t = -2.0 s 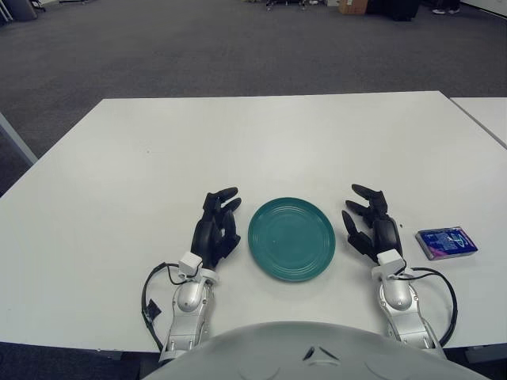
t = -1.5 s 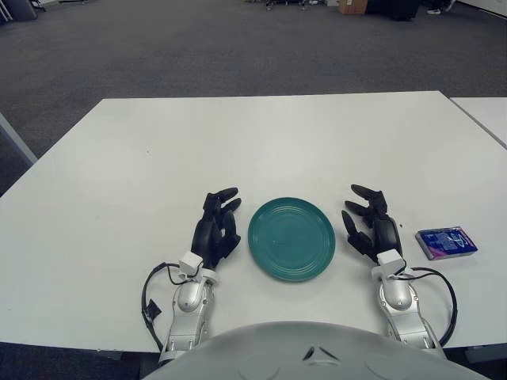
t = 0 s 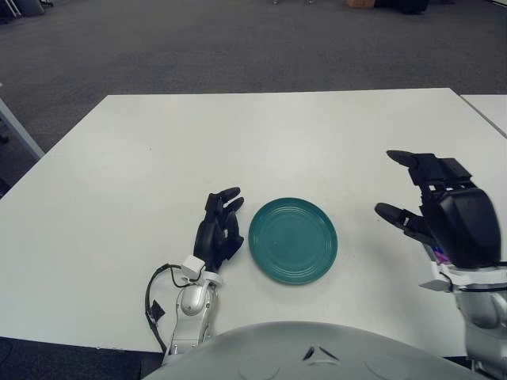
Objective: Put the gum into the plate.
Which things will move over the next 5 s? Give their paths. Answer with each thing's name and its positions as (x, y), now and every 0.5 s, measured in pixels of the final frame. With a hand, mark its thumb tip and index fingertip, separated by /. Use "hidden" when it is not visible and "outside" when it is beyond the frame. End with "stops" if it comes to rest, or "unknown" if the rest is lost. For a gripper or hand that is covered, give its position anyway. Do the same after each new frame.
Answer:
blue gum pack: (453, 246) (453, 246) (453, 246) (453, 246) (453, 246) (453, 246) (453, 246) (453, 246) (444, 243) (436, 240) (437, 236)
left robot hand: (233, 212)/(239, 189) (235, 211)/(239, 189) (237, 210)/(239, 188) (238, 211)/(238, 189) (237, 212)/(235, 188) (235, 212)/(231, 187) (234, 211)/(229, 186) (232, 209)/(228, 185) (229, 207)/(225, 184) stops
right robot hand: (375, 207)/(387, 152) (393, 228)/(401, 176) (410, 250)/(415, 199) (408, 254)/(415, 208) (411, 255)/(419, 212) (417, 256)/(426, 213) (423, 257)/(431, 214) (437, 268)/(437, 220) (445, 279)/(439, 226) (444, 281)/(437, 226) (442, 275)/(436, 222)

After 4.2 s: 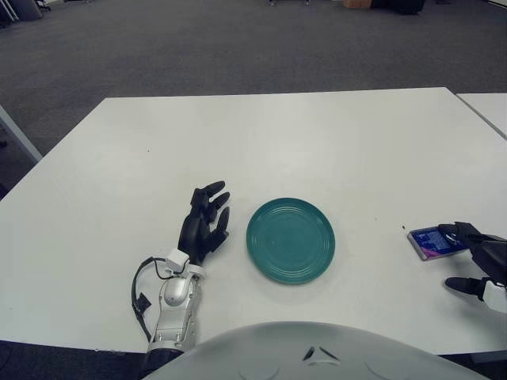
left robot hand: (228, 207)/(224, 183) (227, 208)/(224, 184) (226, 207)/(223, 184) (228, 207)/(225, 184) (229, 207)/(225, 184) (227, 207)/(224, 183) (226, 208)/(223, 183) (225, 210)/(222, 185) (223, 211)/(222, 186) (220, 212)/(222, 187) (218, 212)/(222, 188)
right robot hand: (445, 282)/(438, 227) (444, 280)/(436, 226) (441, 271)/(436, 219) (443, 272)/(438, 220) (447, 270)/(441, 219) (444, 261)/(439, 213) (434, 254)/(430, 209) (422, 252)/(418, 209) (418, 252)/(414, 212) (416, 252)/(415, 216) (415, 253)/(416, 219)

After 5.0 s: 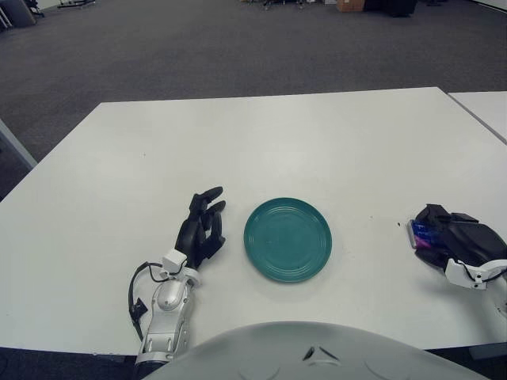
blue gum pack: (438, 235) (436, 228) (434, 220) (421, 203) (388, 185) (349, 188) (325, 200) (308, 211) (305, 218) (301, 221) (296, 224)
left robot hand: (218, 212)/(222, 188) (217, 211)/(223, 189) (217, 210)/(224, 189) (219, 207)/(226, 188) (224, 203)/(228, 186) (223, 203)/(227, 184) (225, 204)/(229, 184) (225, 204)/(229, 183) (222, 203)/(227, 181) stops
right robot hand: (415, 253)/(416, 219) (414, 245)/(413, 212) (412, 237)/(410, 204) (399, 221)/(396, 187) (367, 206)/(363, 171) (332, 209)/(326, 176) (311, 222)/(302, 189) (298, 232)/(286, 200) (297, 239)/(282, 207) (294, 242)/(279, 207) (288, 243)/(274, 201)

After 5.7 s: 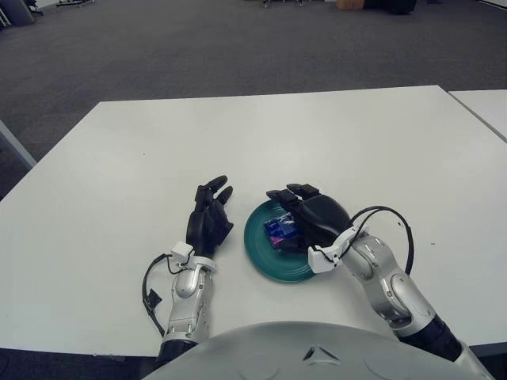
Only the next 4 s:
left robot hand: (216, 201)/(226, 177) (217, 201)/(229, 178) (216, 201)/(228, 178) (214, 204)/(226, 181) (211, 206)/(224, 184) (209, 209)/(221, 187) (207, 212)/(220, 190) stops
right robot hand: (279, 245)/(267, 193) (280, 236)/(273, 182) (318, 194)/(322, 162) (331, 195)/(339, 170) (344, 196)/(356, 177) (347, 196)/(360, 179) stops

